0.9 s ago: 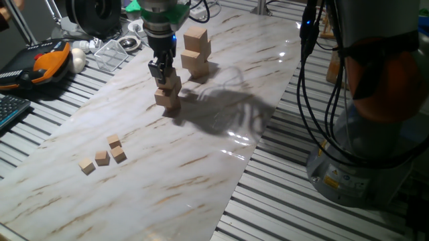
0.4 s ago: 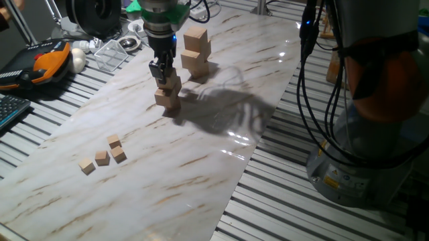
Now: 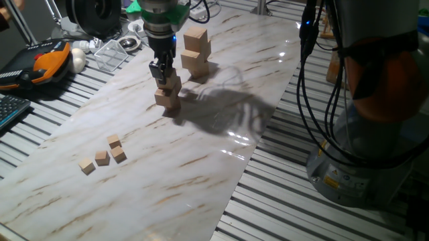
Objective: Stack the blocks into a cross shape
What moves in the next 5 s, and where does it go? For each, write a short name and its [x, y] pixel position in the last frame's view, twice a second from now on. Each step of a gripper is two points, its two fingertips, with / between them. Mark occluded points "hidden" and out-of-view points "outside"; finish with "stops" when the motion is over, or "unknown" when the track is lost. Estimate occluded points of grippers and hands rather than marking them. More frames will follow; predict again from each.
gripper: [162, 82]/[168, 72] [162, 82]/[168, 73] [162, 82]/[168, 73] [162, 83]/[168, 73] [162, 83]/[169, 73] [160, 84]/[172, 68] [156, 78]/[167, 64] [159, 74]/[166, 66] [166, 69]/[168, 67] [169, 68]/[169, 68] [171, 67]/[171, 67]

